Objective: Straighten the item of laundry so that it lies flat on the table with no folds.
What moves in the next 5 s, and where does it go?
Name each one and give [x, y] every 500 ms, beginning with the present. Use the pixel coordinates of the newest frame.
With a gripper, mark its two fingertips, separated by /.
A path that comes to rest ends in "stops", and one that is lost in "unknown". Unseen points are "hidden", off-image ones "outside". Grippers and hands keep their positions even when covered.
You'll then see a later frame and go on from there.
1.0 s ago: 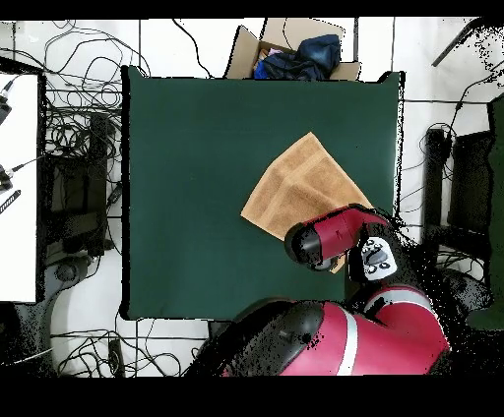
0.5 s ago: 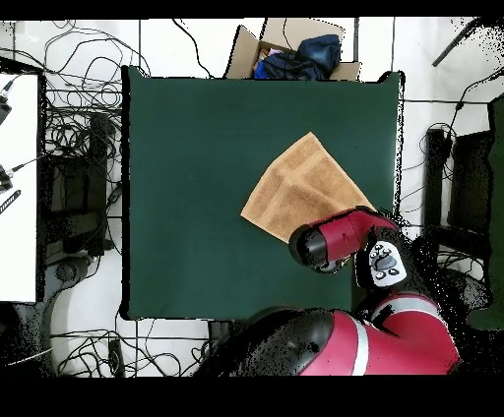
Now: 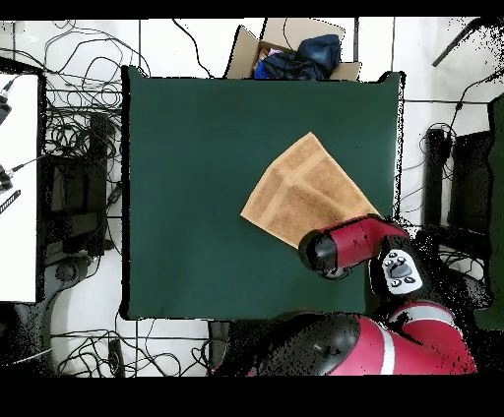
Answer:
tan towel: [313, 205] [313, 205] [313, 205] [313, 205] [313, 205] [313, 205] [313, 205] [313, 205] [313, 206] [313, 209] [311, 216]
gripper: [343, 257]/[343, 257] [341, 267]/[341, 267] [338, 269]/[338, 269] [336, 268]/[336, 268] [334, 268]/[334, 268] [330, 270]/[330, 270] [330, 270]/[330, 270] [330, 270]/[330, 270] [330, 270]/[330, 270] [325, 275]/[325, 275] [310, 288]/[310, 288]

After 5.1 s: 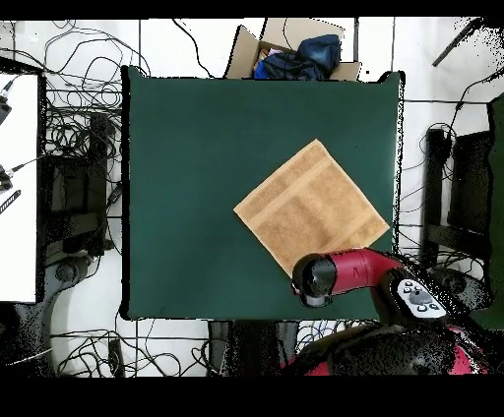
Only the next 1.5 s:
tan towel: [310, 218] [308, 228] stops
gripper: [309, 290]/[309, 290] [298, 300]/[298, 300] [290, 306]/[290, 306] [297, 302]/[297, 302]

